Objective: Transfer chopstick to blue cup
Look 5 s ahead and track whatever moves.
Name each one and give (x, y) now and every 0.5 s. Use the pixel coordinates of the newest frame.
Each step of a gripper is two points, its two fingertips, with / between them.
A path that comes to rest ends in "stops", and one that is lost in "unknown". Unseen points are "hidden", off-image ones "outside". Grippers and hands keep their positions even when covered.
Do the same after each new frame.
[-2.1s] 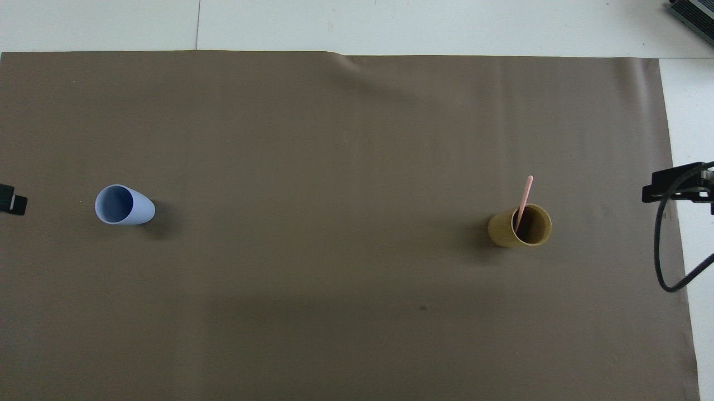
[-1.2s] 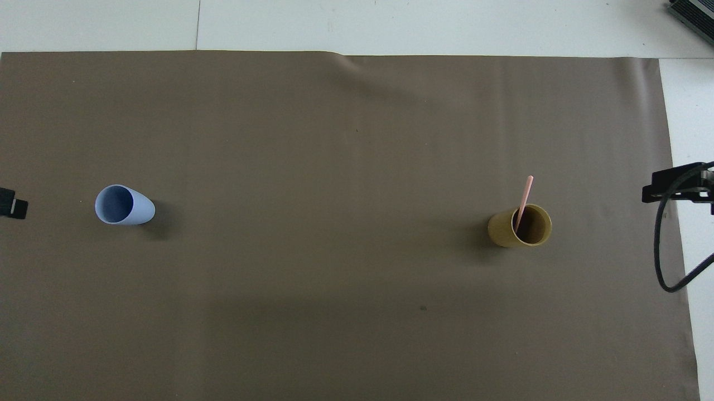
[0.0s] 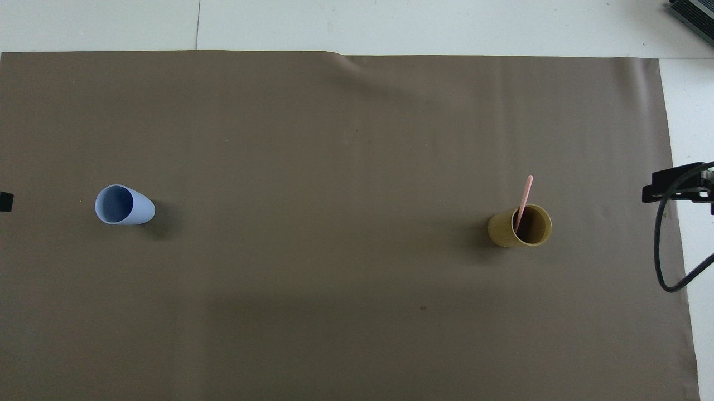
blue cup: (124, 206) (124, 206) (124, 206) (124, 206) (124, 206) (122, 203) (125, 202) (172, 198) (276, 207) (331, 231) (348, 239)
left gripper: (12, 197)/(11, 208) (7, 189)/(6, 200) (8, 176)/(8, 186) (71, 182)/(68, 185) (105, 189)/(103, 185) (106, 196)/(103, 188) (108, 199)/(104, 192) (159, 197)/(157, 190) (277, 207)/(277, 201) (341, 234)/(341, 228) (358, 243)/(358, 237)
right gripper: (644, 195)/(653, 187) (644, 195)/(653, 187) (643, 196)/(653, 188) (646, 196)/(656, 187) (652, 195)/(662, 186) (630, 191)/(638, 183) (587, 189)/(591, 183) (550, 197)/(549, 192) (533, 203)/(530, 198) (518, 193)/(516, 189) (514, 193)/(512, 189)

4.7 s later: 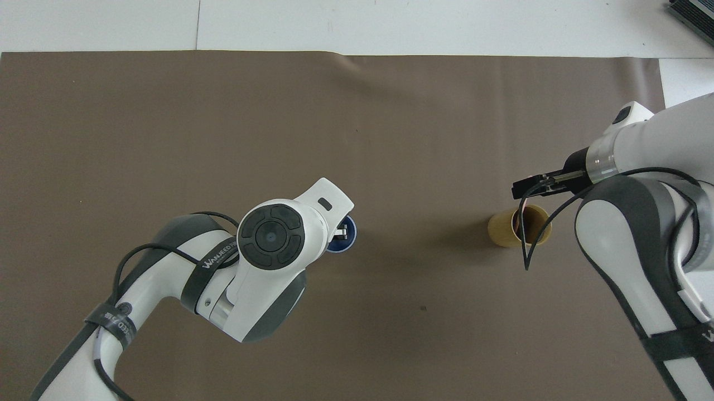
blue cup: (337, 233) (358, 246) stops
pink chopstick: (522, 208) (522, 208) (524, 206) (529, 206) (541, 207) (557, 209) (482, 217) (391, 227) (357, 225) stops
left gripper: (346, 235)/(346, 229) (368, 250)/(368, 245) (371, 252)/(372, 244) (324, 230)/(325, 224) (251, 202)/(251, 197) (124, 171)/(123, 165) (53, 174)/(49, 170) (40, 185)/(37, 181) (43, 190)/(40, 186) stops
right gripper: (515, 193)/(513, 188) (512, 194)/(510, 189) (528, 191)/(525, 187) (536, 189)/(534, 186) (549, 186)/(547, 184) (566, 184)/(564, 182) (484, 194)/(480, 192) (375, 205)/(371, 203) (332, 205)/(329, 203) (333, 208)/(331, 206) (341, 203)/(339, 199)

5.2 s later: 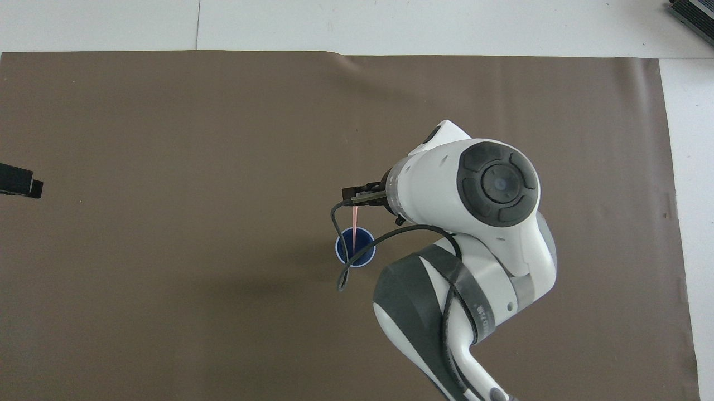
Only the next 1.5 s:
left gripper: (42, 190)/(39, 186) (43, 194)/(40, 190) (43, 202)/(41, 198) (40, 206)/(38, 200)
right gripper: (345, 199)/(344, 194) (422, 173)/(423, 166) (494, 173)/(497, 166) (576, 178)/(583, 169)

